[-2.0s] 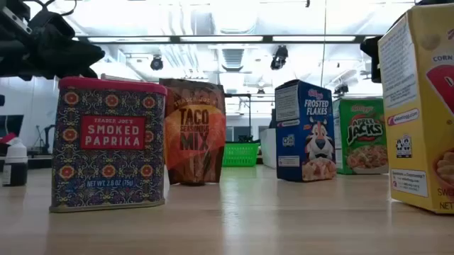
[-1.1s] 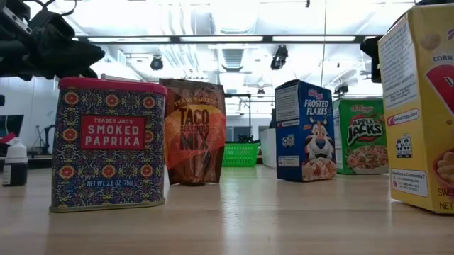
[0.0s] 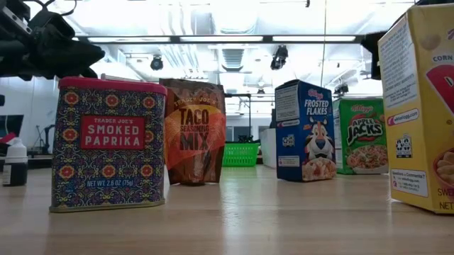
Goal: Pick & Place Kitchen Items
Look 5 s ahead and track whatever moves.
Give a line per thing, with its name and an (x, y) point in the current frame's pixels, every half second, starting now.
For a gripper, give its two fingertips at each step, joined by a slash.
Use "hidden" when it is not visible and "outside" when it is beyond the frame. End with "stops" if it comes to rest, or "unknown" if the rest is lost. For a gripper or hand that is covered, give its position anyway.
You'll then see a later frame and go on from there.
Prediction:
robot's left gripper: (97, 34)/(94, 30) (97, 34)/(94, 30) (91, 32)/(87, 28) (98, 2)/outside outside outside outside outside outside stops
robot's right gripper: (365, 38)/(361, 41) outside outside outside (333, 38)/(333, 39) (333, 69)/(335, 69) (322, 92)/(324, 92) (326, 94)/(330, 93) (331, 108)/(339, 106) (332, 107)/(340, 107) (332, 110)/(342, 109)

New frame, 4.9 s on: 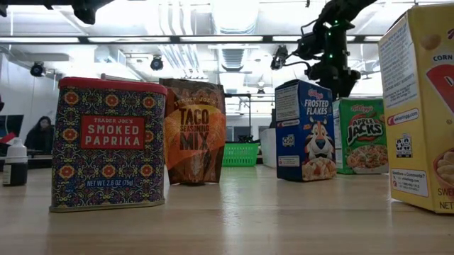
red cereal box: hidden hidden hidden hidden hidden hidden hidden (326, 98) (308, 88) (296, 93) hidden
robot's right gripper: (331, 108)/(341, 107) (335, 122)/(344, 121) (335, 128)/(343, 127) (332, 131)/(339, 130) (332, 135)/(340, 135) (335, 135)/(339, 135) (334, 128)/(337, 128) (325, 96)/(329, 97) (303, 72)/(305, 74) (295, 79)/(297, 82) (285, 98)/(286, 100)

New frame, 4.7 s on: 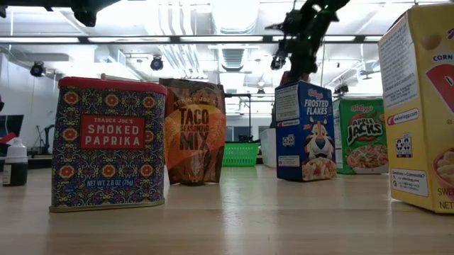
red cereal box: (292, 96) hidden hidden hidden hidden (282, 131) (281, 133) (281, 136) (279, 140) stops
robot's right gripper: (289, 86)/(290, 88) (284, 101)/(285, 103) (283, 105)/(283, 107) (283, 110)/(282, 112) (278, 120)/(277, 120) (273, 123)/(271, 124) (274, 128)/(272, 128) (276, 129)/(273, 129) (268, 127)/(266, 127) (270, 138)/(268, 138) (269, 138)/(267, 138)

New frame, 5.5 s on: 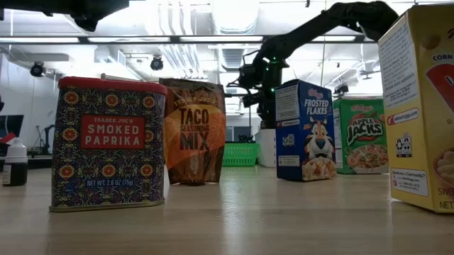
robot's right gripper: (269, 137)/(266, 136) (269, 121)/(266, 119) (276, 78)/(278, 79) (300, 60)/(298, 64) (329, 56)/(326, 61) (350, 66)/(346, 71) (347, 60)/(334, 70) (358, 84)/(345, 91) (362, 98)/(346, 105) (363, 118)/(346, 123) (359, 126)/(344, 129)

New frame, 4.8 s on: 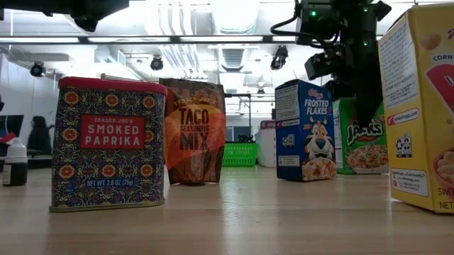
green Apple Jacks cereal box: (360, 136) (360, 136) (360, 136) (361, 136) (362, 136) (362, 136) (363, 136) (364, 126) (338, 97) (311, 85) (289, 105)
robot's right gripper: (360, 126)/(345, 129) (357, 126)/(343, 129) (357, 126)/(344, 128) (351, 115)/(340, 118) (365, 127)/(349, 131) (362, 128)/(349, 131) (363, 128)/(352, 131) (364, 119)/(353, 122) (337, 91)/(330, 95) (307, 70)/(304, 74) (281, 100)/(279, 101)

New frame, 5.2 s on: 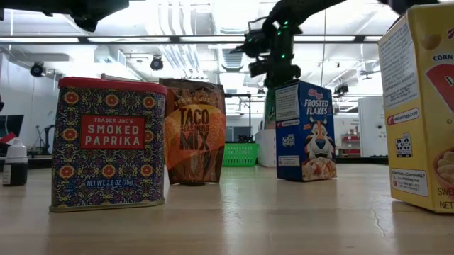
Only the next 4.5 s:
green Apple Jacks cereal box: (281, 115) (280, 126) (279, 134) (278, 138) stops
robot's right gripper: (276, 109)/(274, 110) (273, 127)/(270, 127) (272, 134)/(269, 134) (272, 134)/(268, 133) (271, 115)/(267, 114) (275, 76)/(273, 75) (275, 43)/(274, 44) (282, 31)/(280, 37) (310, 21)/(306, 28) (323, 3)/(319, 12)

